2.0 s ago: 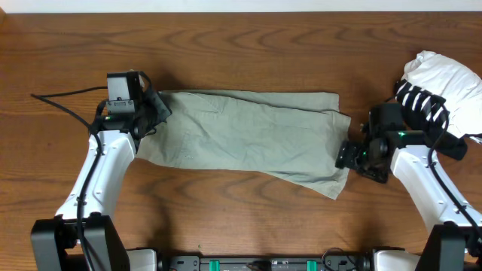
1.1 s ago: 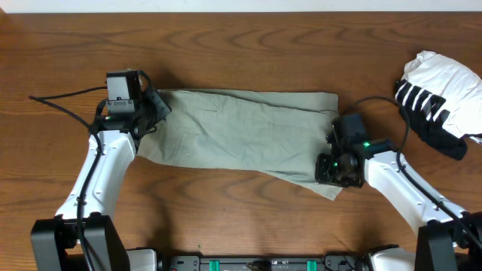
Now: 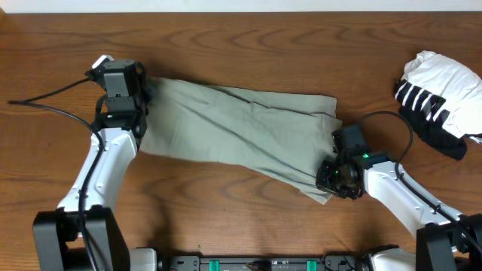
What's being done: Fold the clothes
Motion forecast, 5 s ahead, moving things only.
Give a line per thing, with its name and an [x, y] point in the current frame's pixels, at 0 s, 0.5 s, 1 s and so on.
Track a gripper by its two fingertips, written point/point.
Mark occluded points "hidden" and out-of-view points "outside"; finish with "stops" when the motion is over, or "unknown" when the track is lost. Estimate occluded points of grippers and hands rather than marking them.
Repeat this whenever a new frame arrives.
khaki green trousers: [244, 133] [244, 134] [244, 135] [244, 135] [244, 138] [243, 141] [243, 145] stops
robot's left gripper: [127, 89]/[140, 77] [120, 102]/[147, 79] [165, 118]/[175, 112] [179, 137]/[179, 136] [178, 153]/[178, 152] [175, 170]/[175, 169] [159, 152]/[159, 151] [198, 157]/[199, 156] [206, 160]/[206, 160] [197, 162]/[197, 161] [168, 163]/[169, 163]
robot's right gripper: [318, 185]/[326, 188] [325, 177]/[339, 183] [322, 129]/[322, 129] [310, 133]/[310, 133] [323, 125]/[323, 125] [352, 123]/[352, 123] [350, 101]/[350, 101] [264, 145]/[264, 145] [268, 170]/[268, 170] [293, 174]/[293, 174] [313, 169]/[313, 169]

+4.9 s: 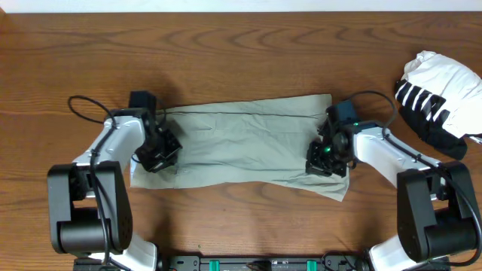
khaki green trousers: [242, 145] [258, 146] [260, 146] [260, 146] [260, 146] [259, 146] [246, 150] [231, 154] [228, 155] stops
robot's left gripper: [174, 162]/[174, 162] [148, 170]/[149, 169] [157, 143]/[160, 141] [218, 137]/[219, 136] [225, 148]/[226, 148] [209, 149]/[210, 148] [183, 149]/[183, 149] [142, 149]/[161, 138] [141, 164]/[173, 145] [133, 166]/[165, 145] [131, 166]/[163, 146]
robot's right gripper: [308, 170]/[308, 170] [327, 165]/[327, 165] [321, 129]/[344, 135] [300, 127]/[300, 127] [302, 129]/[302, 129] [315, 131]/[315, 131] [334, 129]/[334, 129] [345, 124]/[358, 126] [318, 144]/[350, 149] [307, 158]/[336, 162] [289, 159]/[313, 161]

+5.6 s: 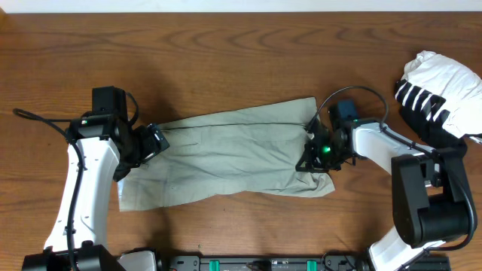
khaki green trousers: [224, 155] [245, 154] [266, 154] [263, 154] stops
robot's right gripper: [298, 168]/[298, 168] [337, 168]/[337, 168] [345, 152]/[345, 152] [291, 160]/[295, 159] [273, 171]/[304, 163] [317, 129]/[356, 132] [348, 113]/[381, 119] [346, 117]/[376, 122] [346, 123]/[377, 128] [347, 127]/[362, 130] [347, 126]/[349, 127]

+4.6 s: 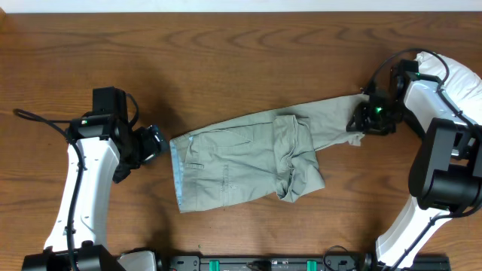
khaki green trousers: [261, 154] [259, 154] [248, 163] [238, 172] [231, 177] stops
robot's right gripper: [348, 129]/[357, 131] [344, 123]/[345, 123] [300, 141]/[300, 141] [263, 168]/[270, 163] [250, 170]/[250, 170] [310, 126]/[310, 126] [288, 154]/[288, 154] [253, 187]/[253, 187] [253, 194]/[253, 194] [268, 186]/[268, 186] [263, 199]/[263, 199]

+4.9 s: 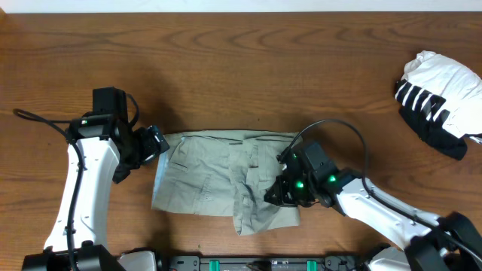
khaki green trousers: [231, 177] [237, 162] [251, 132] [252, 126] stops
robot's left gripper: [131, 170]/[163, 149] [131, 170]/[163, 149] [131, 169]/[163, 148] [131, 168]/[163, 148] [131, 168]/[163, 148] [131, 168]/[163, 148] [131, 168]/[163, 148] [131, 168]/[163, 148] [131, 168]/[163, 148] [144, 155]/[175, 138] [167, 138]/[193, 126]
robot's right gripper: [264, 199]/[264, 199] [263, 185]/[263, 185] [280, 135]/[280, 135] [271, 125]/[271, 125] [252, 171]/[252, 171] [261, 173]/[261, 173] [254, 137]/[254, 137] [276, 103]/[276, 103] [265, 123]/[265, 123] [279, 98]/[290, 100] [312, 138]/[341, 144]

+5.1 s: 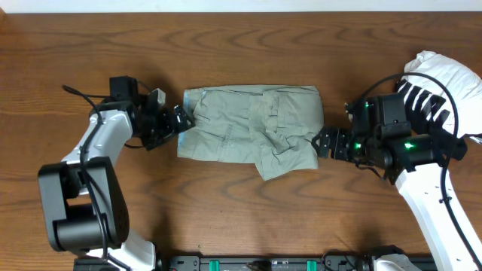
khaki green trousers: [252, 127] [252, 127] [255, 128] [259, 130] [242, 133] [231, 133] [235, 134] [246, 139] [254, 139] [261, 137] [268, 136]
robot's left gripper: [171, 136]/[195, 123] [177, 134]/[199, 122] [198, 136]/[218, 127] [210, 150]/[211, 150] [187, 146]/[187, 146] [179, 139]/[180, 139] [193, 130]/[194, 130] [227, 125]/[227, 124] [227, 124]/[227, 124] [235, 128]/[236, 127] [252, 123]/[252, 123]
robot's right gripper: [313, 142]/[343, 148] [307, 151]/[336, 155] [306, 152]/[334, 157] [306, 152]/[334, 156] [307, 131]/[334, 132] [258, 127]/[277, 126] [228, 146]/[238, 145] [220, 155]/[229, 154] [260, 124]/[272, 126] [301, 122]/[311, 125] [297, 133]/[307, 135]

